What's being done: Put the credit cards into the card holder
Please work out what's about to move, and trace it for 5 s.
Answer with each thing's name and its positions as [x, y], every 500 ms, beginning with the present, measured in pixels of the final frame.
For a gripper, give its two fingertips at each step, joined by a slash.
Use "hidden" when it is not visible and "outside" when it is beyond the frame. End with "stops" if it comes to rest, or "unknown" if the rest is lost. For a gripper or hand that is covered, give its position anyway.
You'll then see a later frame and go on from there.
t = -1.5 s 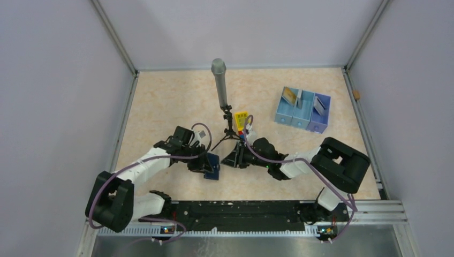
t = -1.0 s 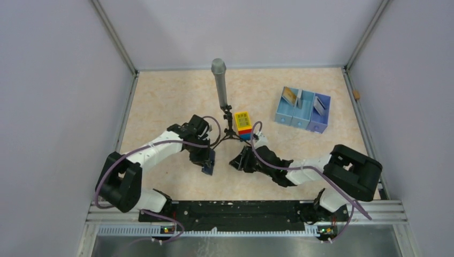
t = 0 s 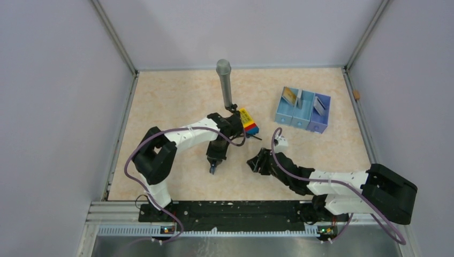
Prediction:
dark blue card holder: [214, 163] [218, 164] [223, 165] [223, 165] [223, 165] [224, 165] [224, 165] [225, 166] stops
grey microphone on black tripod: [232, 106] [235, 106] [237, 106] [226, 108] [220, 110] [224, 112] [225, 115] [223, 116] [219, 117] [216, 117] [214, 113]
robot's left gripper: [213, 165]/[215, 165] [215, 162]/[224, 165] [220, 162]/[231, 165] [217, 162]/[230, 164] [217, 164]/[228, 164] [216, 169]/[227, 171] [210, 171]/[225, 174] [205, 175]/[222, 178] [202, 174]/[220, 177] [201, 174]/[219, 175] [197, 175]/[214, 172]
robot's right gripper: [248, 161]/[255, 161] [249, 160]/[256, 160] [250, 160]/[257, 161] [251, 161]/[258, 162] [247, 161]/[255, 161] [247, 160]/[255, 160] [245, 161]/[254, 161] [242, 158]/[250, 158] [230, 149]/[238, 146] [217, 142]/[225, 139] [213, 133]/[220, 131]

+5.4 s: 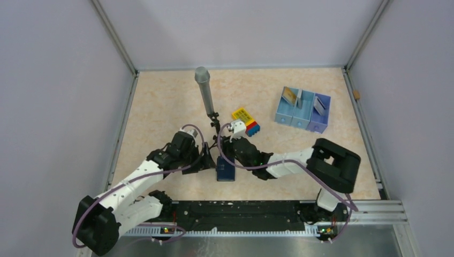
robot's left gripper: [199, 170]/[215, 166] [210, 167]/[223, 163] [215, 168]/[225, 165] [218, 168]/[226, 166] [214, 169]/[223, 167] [216, 170]/[221, 168] [218, 169]/[222, 169] [220, 170]/[224, 169] [224, 168]/[228, 167] [224, 168]/[229, 167] [221, 169]/[226, 169]
robot's right gripper: [218, 144]/[226, 140] [230, 160]/[238, 160] [230, 168]/[237, 168] [228, 168]/[235, 168] [228, 167]/[236, 167] [228, 167]/[235, 167] [228, 167]/[235, 167] [229, 166]/[236, 166] [234, 163]/[242, 164] [237, 162]/[244, 164] [236, 167]/[237, 167]

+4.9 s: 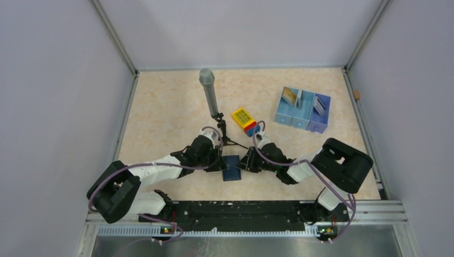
dark blue card holder: [231, 168] [235, 172] [236, 164] [233, 166] [233, 166] [231, 165] [228, 164] [222, 163] [220, 162] [227, 158] [242, 146]
robot's left gripper: [222, 169]/[226, 168] [212, 173]/[222, 172] [219, 163]/[228, 162] [224, 164]/[231, 163] [229, 167]/[232, 166] [230, 167]/[232, 167] [226, 162]/[228, 162] [220, 164]/[222, 163] [219, 163]/[221, 161] [212, 161]/[219, 155] [206, 147]/[217, 143]
robot's right gripper: [235, 165]/[238, 165] [240, 169]/[240, 169] [242, 161]/[242, 161] [241, 162]/[241, 162] [240, 162]/[240, 162] [239, 162]/[239, 162] [235, 159]/[243, 154] [217, 170]/[229, 158] [213, 171]/[223, 162] [226, 163]/[226, 162] [245, 144]/[246, 144]

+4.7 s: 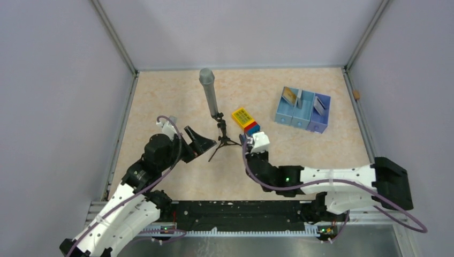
dark blue card holder: [246, 147] [238, 146] [230, 144] [226, 142] [228, 139] [229, 142] stops
robot's left gripper: [204, 149]/[215, 142] [214, 143]/[222, 144] [223, 143]/[224, 147] [225, 144]/[225, 144] [223, 135]/[223, 136] [228, 143]/[228, 143] stops
robot's right gripper: [247, 150]/[248, 149] [238, 143]/[238, 143] [233, 145]/[233, 144] [230, 151]/[235, 144] [245, 139]/[256, 134] [241, 140]/[249, 134] [238, 143]/[243, 138] [239, 139]/[245, 135] [237, 141]/[241, 136] [238, 146]/[243, 140] [249, 139]/[254, 135]

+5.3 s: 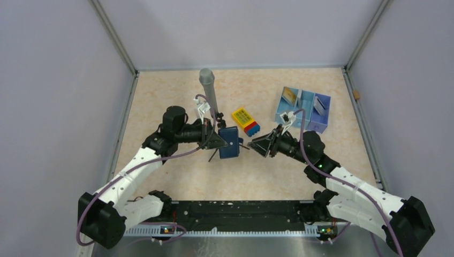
dark blue card holder: [228, 142] [227, 142] [226, 142] [224, 142] [222, 143] [221, 143] [219, 143] [216, 143] [216, 146] [214, 151] [214, 152]
robot's left gripper: [227, 143]/[227, 143] [224, 143]/[225, 143] [224, 143]/[225, 143] [222, 143]/[223, 143] [221, 144]/[221, 144] [220, 144]/[221, 144] [219, 144]/[220, 145] [216, 144]/[216, 144] [215, 146]/[215, 146] [215, 151]/[216, 151] [215, 153]/[215, 153]
robot's right gripper: [248, 143]/[252, 140] [239, 143]/[243, 142] [240, 143]/[242, 142] [239, 143]/[239, 143] [229, 144]/[229, 144] [226, 142]/[226, 142] [223, 142]/[223, 142] [219, 142]/[219, 142] [217, 144]/[217, 144] [217, 150]/[217, 150] [216, 151]/[216, 151]

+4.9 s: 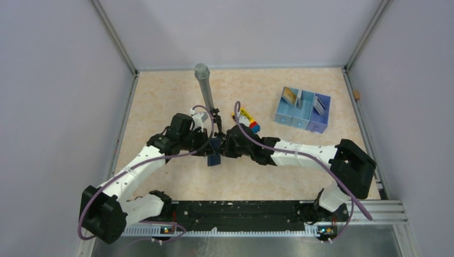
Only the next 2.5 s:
dark blue card holder: [214, 152] [216, 151] [219, 151] [221, 159] [223, 169] [225, 171]
robot's left gripper: [215, 153]/[215, 153] [216, 152]/[216, 152] [216, 150]/[216, 150] [221, 155]/[221, 155] [207, 163]/[222, 160] [171, 138]/[187, 129]
robot's right gripper: [216, 151]/[216, 151] [217, 150]/[217, 150] [217, 148]/[218, 149] [235, 137]/[244, 140] [272, 129]/[285, 133] [295, 123]/[311, 127]

